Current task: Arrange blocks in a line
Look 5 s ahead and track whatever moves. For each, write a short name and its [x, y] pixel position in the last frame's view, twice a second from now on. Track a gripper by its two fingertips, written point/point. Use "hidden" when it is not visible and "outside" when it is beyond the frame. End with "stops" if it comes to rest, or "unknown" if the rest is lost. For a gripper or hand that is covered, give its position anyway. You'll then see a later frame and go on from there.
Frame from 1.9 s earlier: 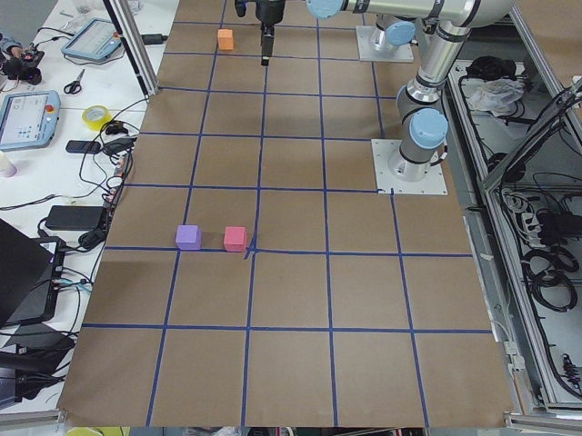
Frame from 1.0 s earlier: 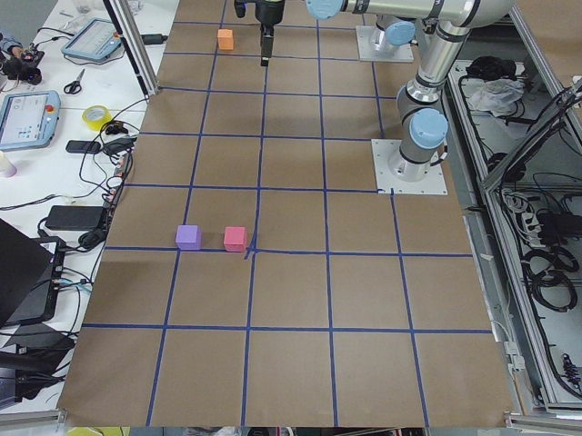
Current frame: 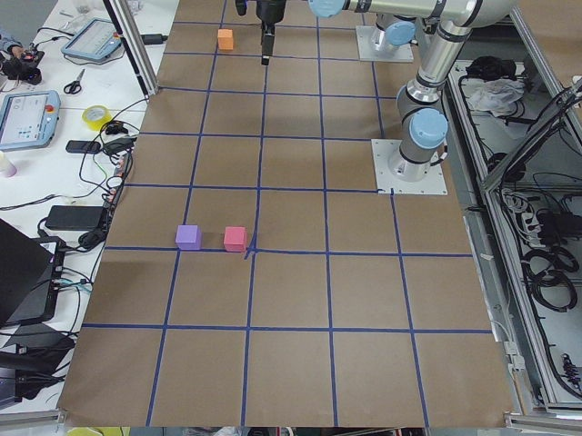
orange block: [226, 39] [226, 39] [226, 39] [226, 39] [226, 39] [226, 39] [225, 39] [225, 39] [225, 38] [221, 42] [230, 64]
robot's right gripper: outside outside outside [240, 16]/[241, 4] [229, 31]/[229, 19] [225, 40]/[226, 29] [224, 45]/[225, 34] [225, 49]/[225, 38] [223, 47]/[224, 40] [219, 49]/[220, 42] [226, 72]/[226, 65]

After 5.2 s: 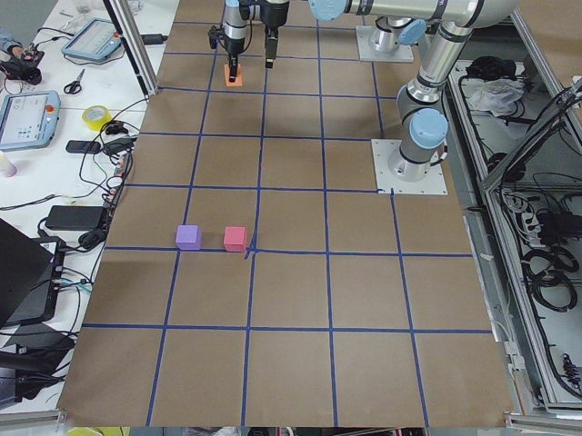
orange block: [234, 75] [237, 83] [240, 91] stops
robot's left gripper: [268, 69]/[268, 51] [268, 69]/[267, 51] [268, 69]/[267, 51] [266, 71]/[265, 53] [247, 82]/[248, 64] [229, 100]/[231, 83] [227, 94]/[230, 79] [233, 94]/[235, 79] [238, 97]/[240, 83] [238, 101]/[241, 88] [236, 99]/[238, 92]
robot's right gripper: [232, 85]/[231, 77] [237, 99]/[238, 91] [238, 101]/[239, 93] [239, 102]/[241, 90] [241, 85]/[244, 72] [249, 35]/[250, 23] outside outside outside outside outside

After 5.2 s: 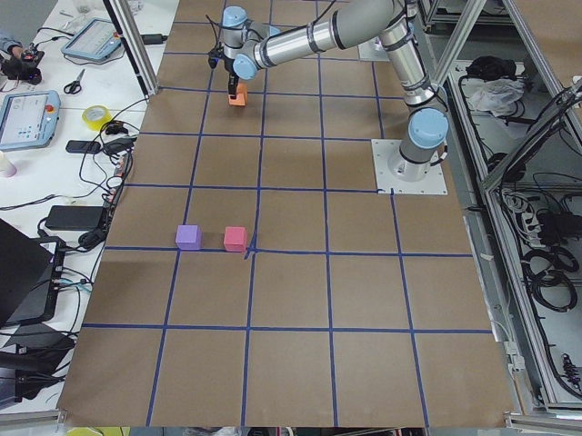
orange block: [237, 94] [222, 124] [210, 157] [207, 190] [205, 212] [206, 218] [208, 225] [209, 229] [210, 230] stops
robot's left gripper: [232, 101]/[233, 93] [211, 125]/[211, 117] [206, 163]/[205, 153] [201, 203]/[204, 192] [198, 222]/[201, 211] [201, 233]/[203, 221] [202, 237]/[203, 224] [201, 236]/[203, 223] [203, 237]/[204, 224] [205, 240]/[207, 227] [207, 241]/[208, 228]

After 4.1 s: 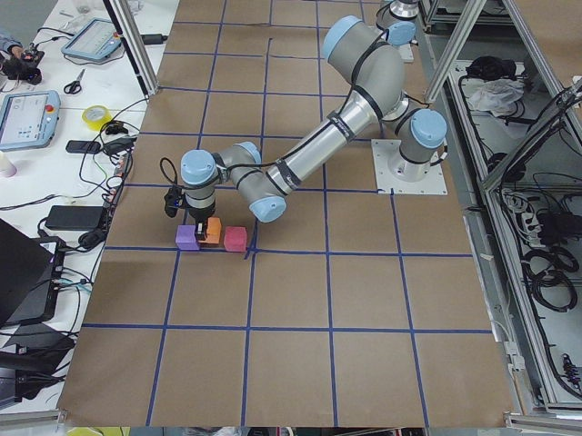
robot's left gripper: [203, 237]/[205, 224] [206, 240]/[207, 227] [207, 241]/[208, 228] [207, 244]/[209, 231] [209, 246]/[211, 233] [209, 247]/[211, 234] [210, 248]/[211, 232] [207, 236]/[210, 212] [228, 180]/[231, 155] [260, 128]/[262, 104] [259, 83]/[261, 63]

